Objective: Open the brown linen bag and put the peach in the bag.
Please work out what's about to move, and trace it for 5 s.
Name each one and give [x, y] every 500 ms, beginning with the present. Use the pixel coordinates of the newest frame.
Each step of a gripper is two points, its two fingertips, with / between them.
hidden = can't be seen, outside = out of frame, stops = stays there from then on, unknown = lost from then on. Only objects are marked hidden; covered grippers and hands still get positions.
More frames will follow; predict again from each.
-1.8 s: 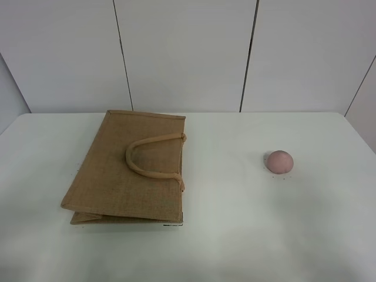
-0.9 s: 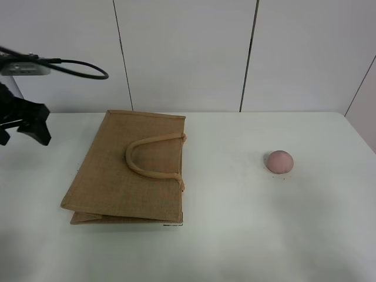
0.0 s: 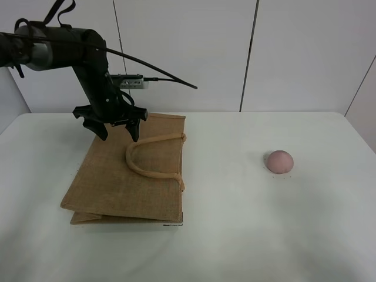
brown linen bag: [132, 169] [132, 169] [132, 170] [131, 169] [130, 167] [129, 162] [129, 157] stops
pink peach: [280, 162] [280, 162] [280, 162] [280, 162] [280, 162] [280, 162] [280, 162] [280, 162] [280, 162] [281, 162] [272, 151]
left gripper: [105, 140]/[136, 141] [111, 153]/[141, 154] [120, 163]/[142, 164] [121, 143]/[135, 144] [119, 111]/[126, 112] [109, 70]/[118, 72] [102, 51]/[111, 53] stops
right gripper: outside outside outside outside outside outside outside [313, 170]/[360, 167] [283, 157]/[321, 154] [272, 161]/[301, 158] [262, 156]/[284, 153]

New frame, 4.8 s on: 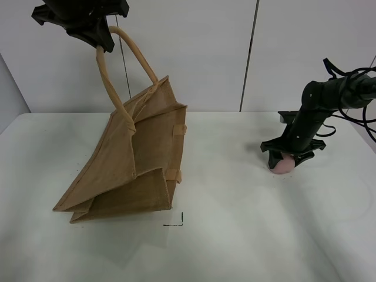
pink peach: [281, 163] [251, 127] [222, 91] [168, 120] [147, 142] hidden [135, 156] stops
right gripper: [271, 168]/[294, 166] [244, 132]/[261, 126] [217, 96]/[229, 87] [164, 128]/[168, 114] [145, 150]/[147, 136] [131, 157]/[129, 143] [135, 160]/[140, 149] [172, 145]/[202, 131] [239, 123]/[272, 118] [273, 128]/[308, 127] [300, 151]/[342, 148]

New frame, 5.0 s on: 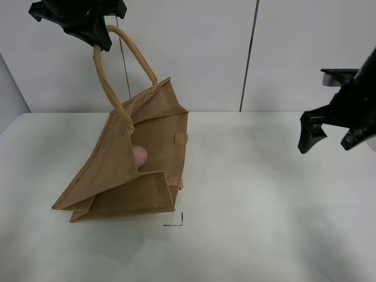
brown linen bag: [130, 157] [130, 157] [130, 157] [131, 160] [132, 166] [132, 171] stops
left gripper: [98, 48]/[107, 51] [98, 48]/[107, 51] [98, 48]/[108, 51] [107, 57]/[116, 60] [120, 90]/[135, 93] [130, 129]/[152, 130] [106, 124]/[131, 128] [61, 128]/[88, 128] [33, 142]/[62, 141] [0, 166]/[28, 165] outside
right gripper: [302, 153]/[345, 149] [336, 210]/[375, 207] outside outside outside outside outside outside outside outside outside

